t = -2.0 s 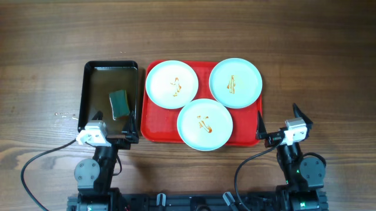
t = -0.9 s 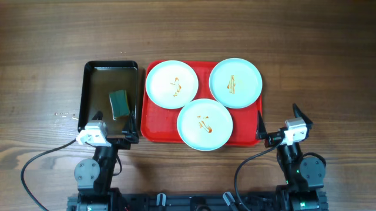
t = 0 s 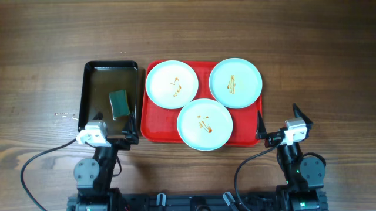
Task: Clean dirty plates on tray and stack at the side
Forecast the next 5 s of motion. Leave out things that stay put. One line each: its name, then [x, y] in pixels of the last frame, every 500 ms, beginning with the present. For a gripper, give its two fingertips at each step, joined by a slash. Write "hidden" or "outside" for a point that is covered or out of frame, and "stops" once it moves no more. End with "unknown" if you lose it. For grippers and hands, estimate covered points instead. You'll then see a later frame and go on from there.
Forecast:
robot's left gripper: [101, 112]/[130, 112] [98, 110]/[128, 106] [99, 112]/[129, 106] [105, 111]/[132, 102] [97, 101]/[125, 90] [101, 100]/[128, 91] [113, 102]/[124, 99] [114, 104]/[124, 101] [110, 112]/[128, 108] [113, 106]/[124, 104] [121, 105]/[121, 105]
robot's right gripper: [259, 111]/[292, 104] [259, 111]/[292, 104] [259, 110]/[291, 105] [252, 110]/[281, 107] [238, 106]/[262, 108] [243, 116]/[261, 119] stops

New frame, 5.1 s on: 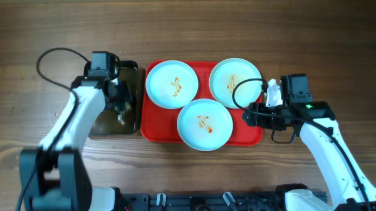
green and yellow sponge: [122, 102] [120, 93] [114, 78] [109, 63] [100, 48] [97, 42] [96, 41] [101, 49] [114, 78] [147, 99] [193, 103]
light blue plate: [204, 124] [204, 124] [199, 120] stops
light blue plate: [172, 84] [172, 84] [169, 78] stops
robot's left gripper: [119, 99]/[119, 99] [116, 88]/[116, 88] [112, 84]/[112, 84] [106, 64]/[106, 64] [96, 46]/[96, 46] [91, 43]/[91, 43] [91, 43]/[91, 43] [91, 44]/[92, 44] [114, 87]/[114, 87] [121, 100]/[121, 100] [204, 102]/[204, 102]
robot's right gripper: [243, 116]/[259, 119] [232, 119]/[245, 121] [226, 120]/[227, 120] [224, 120]/[224, 120] stops

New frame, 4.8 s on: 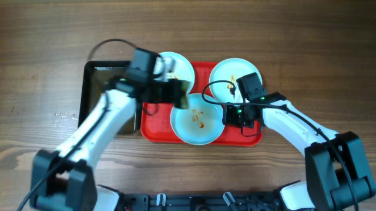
green and yellow sponge: [182, 95] [210, 115] [206, 121] [193, 118] [181, 114] [167, 106] [127, 103] [118, 105] [118, 105] [119, 106] [121, 105]
light blue plate: [168, 77] [168, 77] [168, 76] [170, 71] stops
robot's left gripper: [177, 92]/[177, 92] [209, 114]/[209, 114] [204, 120]/[204, 120] [189, 115]/[189, 115] [173, 110]/[173, 110] [166, 103]/[166, 103] [117, 97]/[117, 97] [105, 99]/[124, 97] [117, 97]/[117, 97] [108, 105]/[130, 103] [106, 98]/[133, 95]

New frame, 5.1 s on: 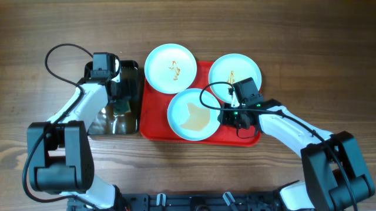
light blue plate: [194, 114] [194, 114] [194, 114] [194, 114] [196, 108] [208, 103] [220, 97] [210, 90] [229, 84] [278, 84] [302, 96]
robot's left gripper: [106, 94]/[133, 91] [117, 93]/[125, 92] [108, 93]/[134, 89] [106, 96]/[133, 92] [108, 110]/[134, 100] stops
robot's right gripper: [219, 118]/[223, 119] [219, 119]/[223, 120] [219, 119]/[223, 120] [219, 119]/[223, 120] [216, 123]/[217, 123] [239, 113]/[240, 113] [251, 103]/[251, 103] [225, 82]/[226, 82] [229, 82]/[229, 82] [330, 97]/[330, 97] [311, 99]/[318, 107]

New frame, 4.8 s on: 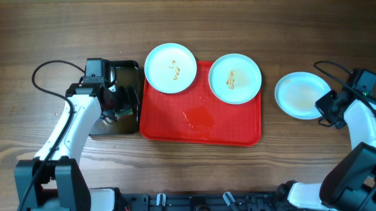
green and yellow sponge: [123, 106] [123, 106] [123, 106] [123, 106] [122, 100] [120, 93] [116, 83] [108, 69] [104, 64] [106, 68] [122, 92]
pale mint plate: [235, 79] [235, 79] [235, 79] [212, 110] [207, 112] [202, 114] [199, 115] stops
robot's left gripper: [108, 110]/[135, 101] [108, 110]/[135, 101] [108, 111]/[135, 101] [108, 111]/[135, 101] [111, 105]/[135, 96] [126, 109]/[126, 109] [119, 94]/[119, 94] [108, 77]/[108, 77] [104, 74]/[105, 74] [105, 77]/[105, 77] [121, 97]/[121, 97]
robot's right gripper: [326, 112]/[326, 112] [260, 87]/[270, 91] [249, 97]/[252, 99] [236, 119]/[236, 119] [224, 120]/[224, 120] stops

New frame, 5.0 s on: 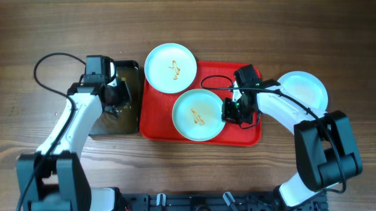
green and yellow sponge: [122, 92] [133, 99] [154, 88] [208, 110] [210, 120] [183, 112] [151, 107] [126, 104] [124, 106] [125, 105] [126, 103]
robot's left gripper: [121, 97]/[121, 97] [137, 102]/[137, 102] [152, 93]/[152, 93] [206, 115]/[207, 115] [207, 126]/[207, 126] [182, 116]/[182, 116] [131, 91]/[131, 91] [119, 108]/[133, 105] [114, 99]/[133, 96] [111, 98]/[135, 95] [125, 104]/[127, 104]

